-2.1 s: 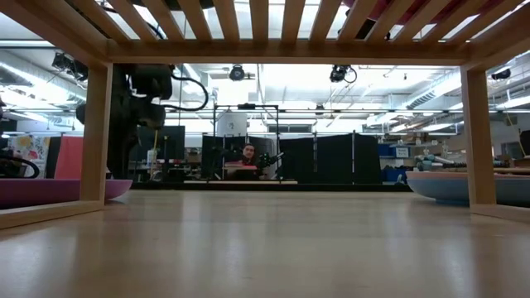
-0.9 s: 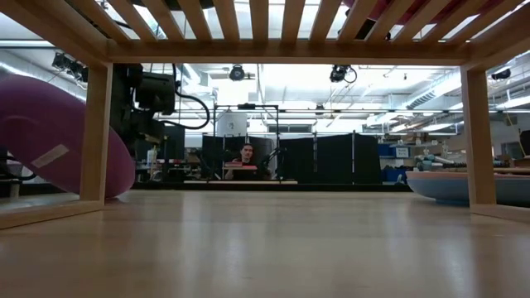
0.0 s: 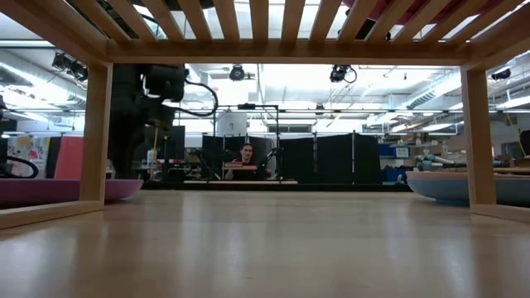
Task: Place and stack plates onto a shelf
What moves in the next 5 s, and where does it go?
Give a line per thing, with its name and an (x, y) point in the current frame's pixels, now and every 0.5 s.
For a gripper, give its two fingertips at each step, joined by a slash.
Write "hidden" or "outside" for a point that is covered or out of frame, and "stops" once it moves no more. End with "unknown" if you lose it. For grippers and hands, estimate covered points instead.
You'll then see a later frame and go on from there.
purple plate: (63, 191) (63, 191) (63, 191) (86, 189) (136, 178) (203, 156) (235, 139) (254, 125) (266, 118) (271, 117) (274, 115)
left gripper: (118, 183)/(125, 181) (108, 184)/(114, 182) (109, 184)/(115, 182) (119, 180)/(124, 178) (147, 163)/(152, 161) (189, 137)/(193, 135) (211, 126)/(214, 123) (223, 118)/(226, 115) (231, 112)/(234, 109) (236, 108)/(239, 106) (237, 106)/(240, 104)
right gripper: (338, 33)/(342, 39) (338, 33)/(342, 39) (338, 33)/(342, 39) (338, 33)/(342, 39) (336, 35)/(341, 40) (320, 46)/(327, 52) (294, 68)/(304, 75) (285, 81)/(297, 86) (288, 84)/(299, 89) (291, 87)/(300, 92) (294, 92)/(299, 94)

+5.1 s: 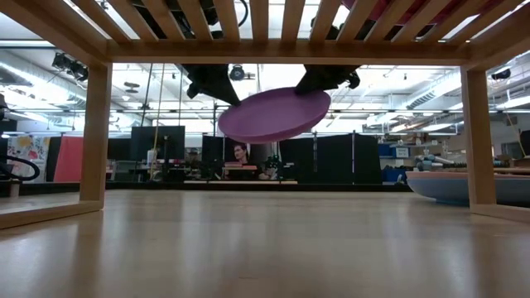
purple plate: (274, 115) (273, 113) (278, 107) (304, 85) (330, 49) hidden hidden hidden hidden hidden hidden
right gripper: (295, 93)/(299, 94) (294, 92)/(298, 94) (298, 89)/(302, 90) (322, 67)/(326, 68) (349, 32)/(353, 34) outside outside outside outside outside outside

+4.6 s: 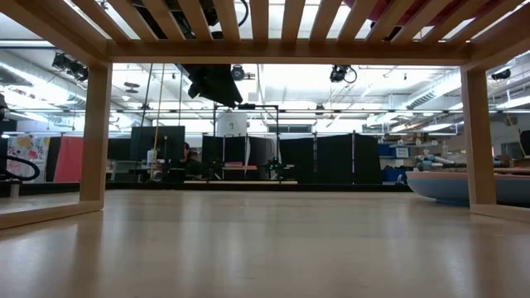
right gripper: outside outside outside outside outside (410, 53)/(419, 54) (413, 109)/(420, 110) (416, 142)/(425, 140) (417, 169)/(426, 168) (417, 174)/(426, 174) (420, 178)/(431, 177)

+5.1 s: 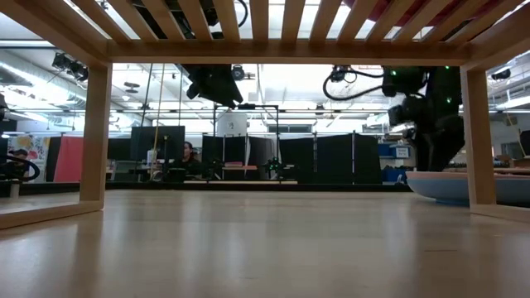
pink plate: (482, 182) (474, 182) (448, 176) (404, 162) (378, 142) (362, 94) (346, 47) (334, 8) hidden hidden hidden
blue plate: (483, 191) (475, 191) (458, 191) (440, 190) stops
right gripper: (421, 179)/(432, 178) (426, 180)/(432, 179) (413, 170)/(417, 168) (386, 142)/(390, 141) (370, 121)/(374, 119) outside outside outside outside outside outside

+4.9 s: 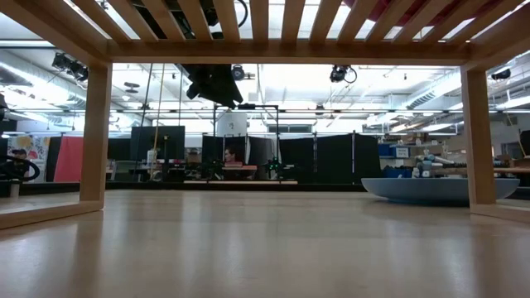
right gripper: outside outside outside outside outside outside (380, 40)/(388, 41) (376, 63)/(381, 65) (377, 101)/(382, 101) (384, 138)/(390, 136) (392, 161)/(399, 160)

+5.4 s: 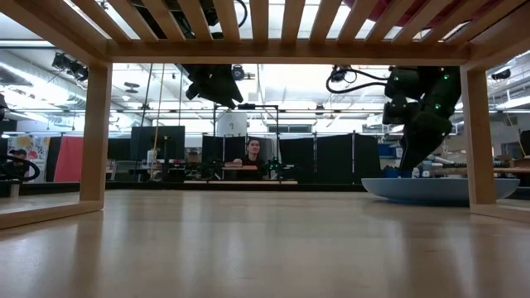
blue plate: (440, 190) (439, 190) (438, 190) (429, 186) (391, 166) (352, 145) (319, 126) (313, 114) (311, 105) (304, 94) (298, 83)
left gripper: (234, 108)/(242, 102) (234, 108)/(242, 102) (234, 108)/(242, 102) (235, 107)/(243, 100) (240, 100)/(248, 93) (246, 93)/(254, 86) (250, 86)/(259, 80) (252, 84)/(261, 77) (256, 80)/(263, 72) (258, 73)/(266, 66) (260, 67)/(268, 59)
right gripper: (399, 177)/(407, 176) (402, 178)/(409, 178) (406, 180)/(411, 179) (404, 176)/(409, 176) (382, 156)/(386, 156) (360, 136)/(364, 137) (341, 115)/(345, 117) (339, 98)/(343, 100) (341, 88)/(345, 89) (337, 80)/(341, 81) (334, 72)/(338, 74)

